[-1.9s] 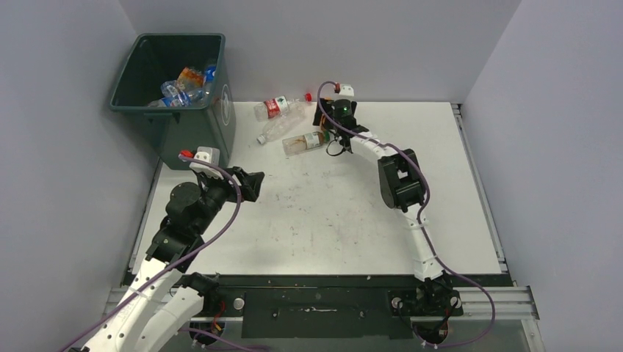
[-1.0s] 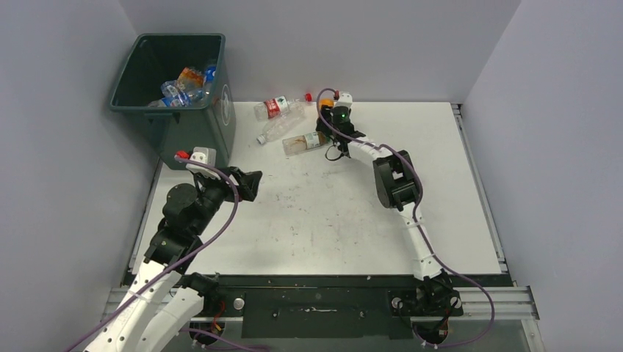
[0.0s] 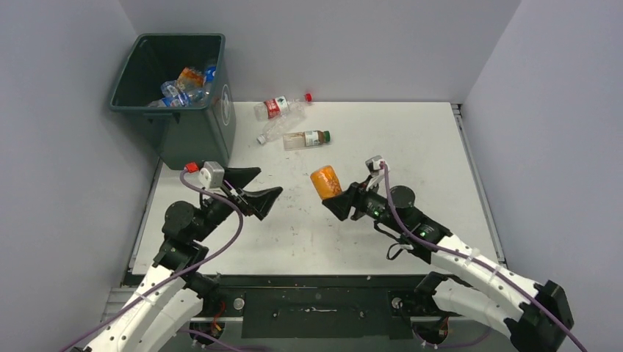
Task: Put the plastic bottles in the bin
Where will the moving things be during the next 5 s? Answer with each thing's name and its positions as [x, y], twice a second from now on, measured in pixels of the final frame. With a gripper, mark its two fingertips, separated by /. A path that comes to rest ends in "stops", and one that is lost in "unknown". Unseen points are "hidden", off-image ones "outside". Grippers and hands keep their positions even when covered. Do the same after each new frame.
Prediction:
orange juice bottle: [329, 188] [326, 214] [325, 223] [325, 226] [328, 214] [329, 198] [335, 198] [338, 201] [345, 210] stops
robot's left gripper: [260, 168]/[281, 186] [291, 186]/[300, 223] [314, 202]/[307, 232] [319, 211]/[314, 228] [322, 203]/[328, 225] [328, 199]/[337, 217] [334, 202]/[342, 220] [329, 197]/[342, 226] [321, 156]/[338, 186] [343, 182]/[357, 197] [340, 180]/[358, 197]
robot's right gripper: [325, 200]/[337, 194] [328, 233]/[338, 225] [327, 237]/[335, 228] [325, 241]/[333, 232] [342, 218]/[355, 193] [339, 210]/[350, 186] [328, 206]/[335, 182] [327, 207]/[334, 190] [333, 217]/[342, 199] stops

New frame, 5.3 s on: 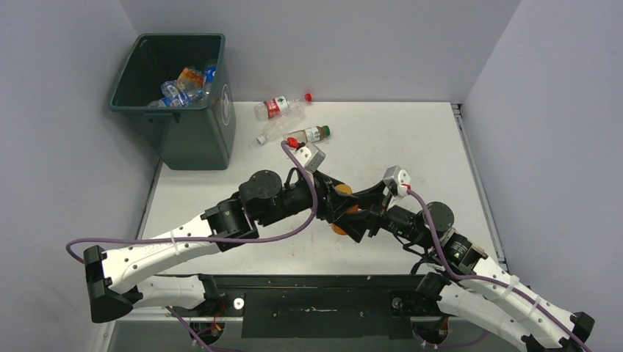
orange juice bottle: [344, 209] [316, 174] [191, 76] [178, 62] [171, 87] [158, 102] stops
green-capped bottle: [307, 136] [307, 136] [307, 136] [307, 136] [307, 136] [307, 136] [307, 136] [307, 136] [305, 143] [304, 152] [302, 161]
robot's left gripper: [346, 186]/[358, 198] [333, 174]/[343, 182] [150, 46]/[166, 40] [163, 25]/[176, 20] [164, 8]/outside [242, 68]/[275, 68] [254, 156]/[282, 165] [258, 166]/[286, 172] [264, 173]/[290, 178] stops
robot's right gripper: [331, 216]/[341, 198] [332, 219]/[346, 194] [349, 204]/[371, 190] [354, 202]/[377, 196] [350, 202]/[374, 197] [346, 191]/[370, 194] [329, 140]/[350, 150] [328, 122]/[347, 131] [313, 117]/[332, 120] [307, 139]/[326, 138] [309, 167]/[328, 166]

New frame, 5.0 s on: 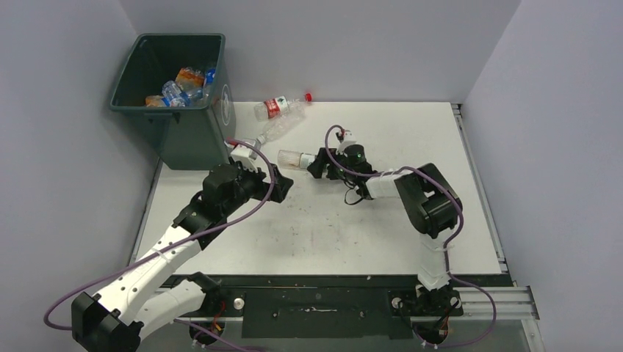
green-capped bottle: [302, 161] [295, 166] [289, 169] [283, 169] [278, 169] [307, 173] [332, 177] [331, 180] [326, 180] [319, 177] [170, 62]
robot's left gripper: [266, 174]/[292, 180] [275, 153]/[303, 157] [257, 164]/[286, 159] [229, 180]/[257, 177] [228, 184]/[256, 181] [239, 189]/[262, 184] [285, 186]/[297, 193] [322, 200]/[329, 218] [332, 202]/[339, 216] [324, 199]/[330, 207] [204, 95]/[219, 93]
robot's right gripper: [309, 168]/[328, 166] [326, 181]/[346, 184] [295, 152]/[317, 148] [265, 168]/[287, 161] [266, 173]/[281, 168] [301, 180]/[314, 176] [324, 186]/[331, 181] [325, 184]/[326, 179] [322, 189]/[322, 184] [320, 187]/[324, 175] [352, 175]/[370, 165]

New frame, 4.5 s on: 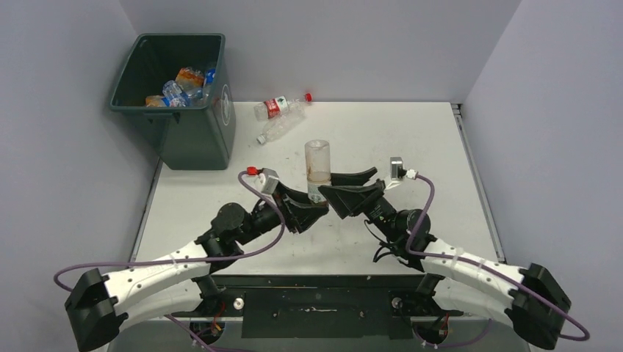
green-capped bottle: [318, 177] [161, 54] [156, 54] [165, 79] [168, 89] stops
clear unlabelled bottle: [281, 125] [281, 125] [281, 125] [281, 125] [281, 125] [281, 125] [281, 125] [281, 125] [288, 132] [306, 138] [322, 156]
robot's left gripper: [321, 197]/[327, 206] [196, 89]/[211, 86] [155, 75]/[180, 58] [192, 63]/[231, 57] [234, 128]/[267, 133] [271, 122]/[300, 128] [277, 108]/[302, 117] [275, 118]/[297, 127] [280, 123]/[296, 129] [298, 133]/[308, 134] [320, 149]/[328, 152]
robot's right gripper: [320, 185]/[325, 173] [352, 176]/[370, 166] [345, 180]/[366, 173] [324, 169]/[349, 169] [306, 130]/[327, 136] [314, 139]/[332, 149] [345, 149]/[362, 161] [333, 152]/[350, 163] [333, 147]/[350, 156] [347, 144]/[366, 151] [357, 163]/[376, 160]

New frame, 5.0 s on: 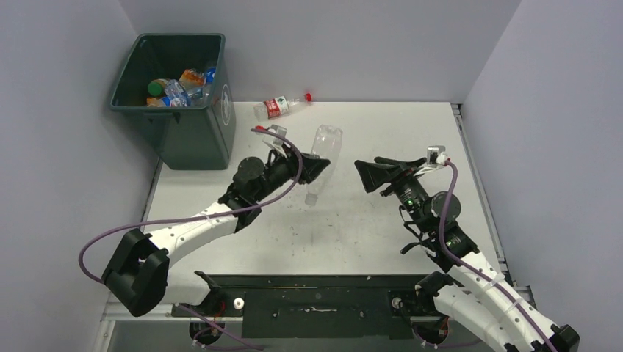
clear unlabelled bottle: [322, 162] [321, 187] [319, 200] [318, 205] [322, 199] [330, 188] [337, 184] [343, 184] [338, 176] [303, 128] hidden
robot's left gripper: [321, 157]/[328, 160] [321, 183]/[328, 191] [321, 193]/[327, 203] [322, 200]/[328, 211] [320, 201]/[326, 212] [302, 191]/[313, 208] [301, 180]/[303, 193] [298, 168]/[296, 177] [306, 171]/[305, 175] [235, 101]/[240, 105] [159, 30]/[171, 26]
robot's right gripper: [356, 161]/[375, 157] [336, 164]/[353, 155] [325, 181]/[340, 170] [320, 189]/[332, 179] [326, 191]/[329, 188] [347, 181]/[350, 174] [365, 177]/[365, 171] [372, 180]/[371, 172] [373, 179]/[372, 172] [373, 174]/[386, 156] [365, 175]/[385, 166]

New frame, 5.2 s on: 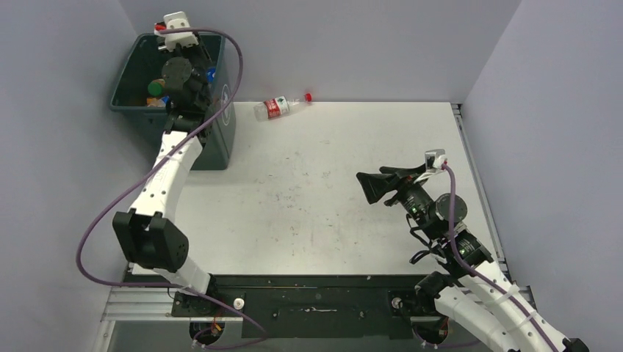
red-labelled bottle with red cap: [280, 106] [280, 106] [280, 106] [280, 105] [280, 103] [279, 102] [284, 104] [289, 106] [296, 111] [317, 135] [335, 156]
robot's left gripper: [177, 35]/[188, 32] [223, 13]/[264, 17] [295, 83]/[320, 97] [289, 120]/[304, 103] [286, 115]/[290, 94] [282, 112]/[284, 93] [278, 106]/[279, 100] [278, 110]/[278, 108] [299, 114]/[300, 112] [319, 113]/[320, 112] [327, 169]/[328, 172]
robot's right gripper: [358, 173]/[380, 167] [356, 179]/[378, 175] [356, 190]/[378, 188] [355, 193]/[377, 193] [359, 193]/[382, 194] [358, 198]/[381, 200] [358, 200]/[380, 204] [357, 199]/[378, 202] [364, 182]/[386, 184] [375, 158]/[400, 154] [345, 170]/[364, 156]

